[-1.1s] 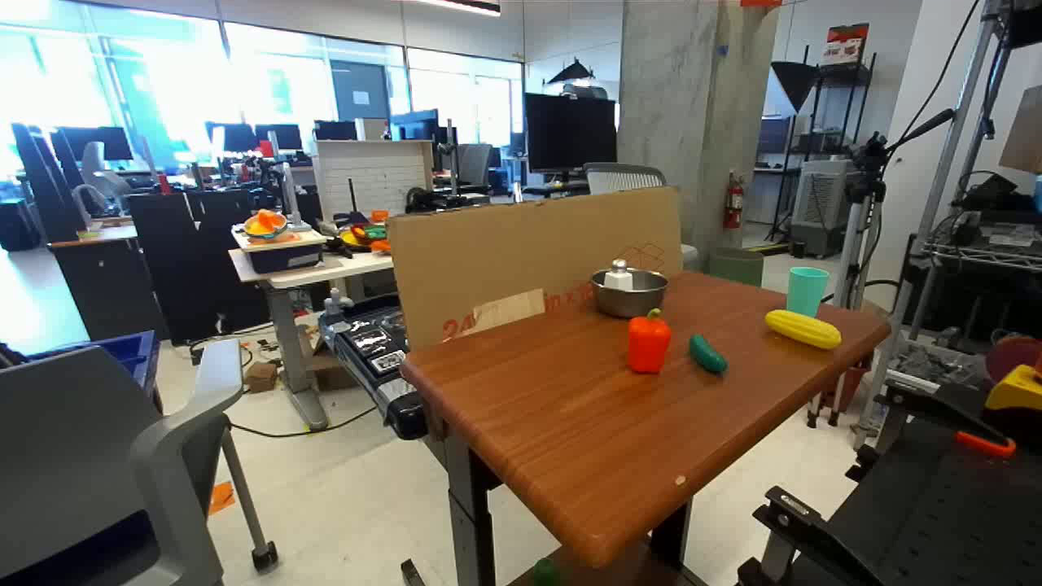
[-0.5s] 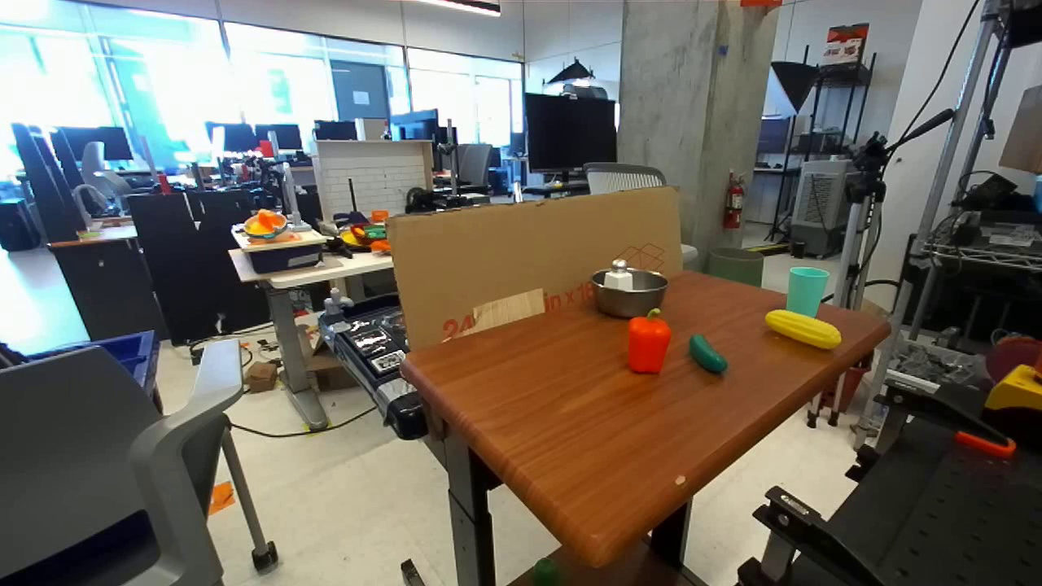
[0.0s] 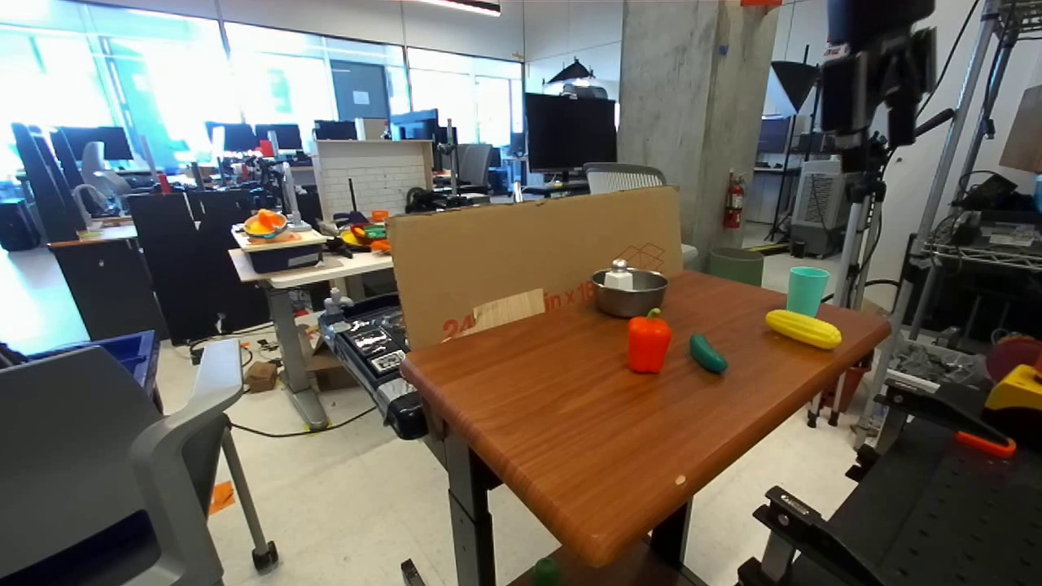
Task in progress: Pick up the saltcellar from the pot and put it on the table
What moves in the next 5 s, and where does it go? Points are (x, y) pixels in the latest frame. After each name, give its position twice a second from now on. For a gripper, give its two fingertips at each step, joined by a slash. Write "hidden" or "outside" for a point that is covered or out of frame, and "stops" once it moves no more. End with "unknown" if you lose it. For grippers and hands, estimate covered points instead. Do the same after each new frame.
white saltcellar with metal cap: (619, 286) (619, 286) (619, 286) (619, 286) (619, 286) (619, 286) (619, 257) (619, 226) (632, 211) (723, 296) (784, 336)
gripper: (900, 145)/(858, 170) (764, 228)/(716, 244) (690, 233)/(642, 242) (665, 248)/(619, 258) (649, 259)/(607, 269) (626, 274)/(610, 278) (606, 220)/(591, 223) (577, 143)/(561, 137) (639, 196)/(630, 193) (717, 277)/(716, 283) (772, 311)/(776, 324)

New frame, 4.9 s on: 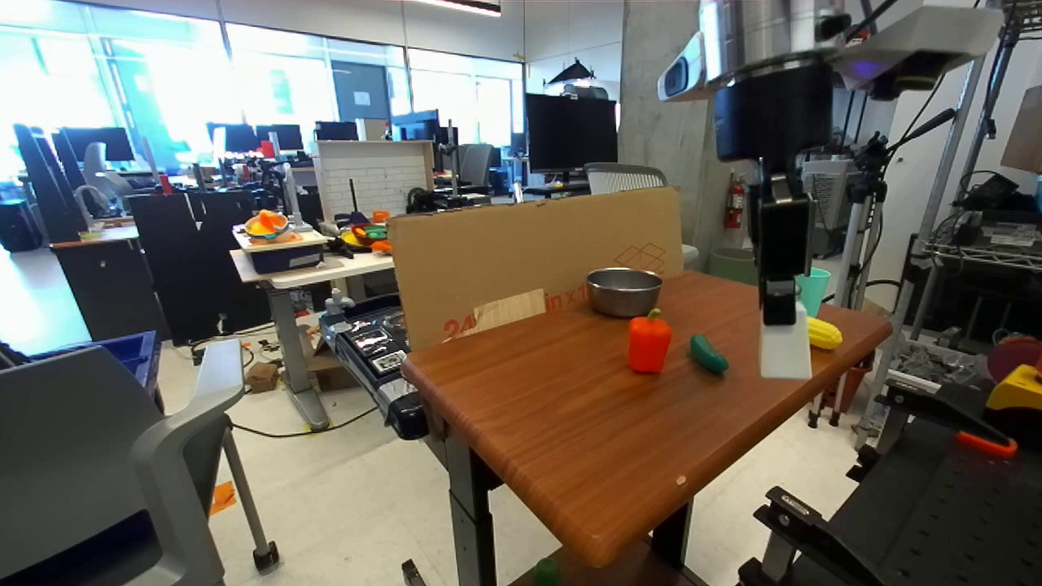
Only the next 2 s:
white saltcellar with metal cap: (785, 335) (776, 338) (767, 340) (759, 342) (759, 342)
gripper: (772, 309)/(777, 320) (744, 339)/(741, 353) (746, 323)/(741, 335) (779, 313)/(769, 336) (756, 251)/(730, 276)

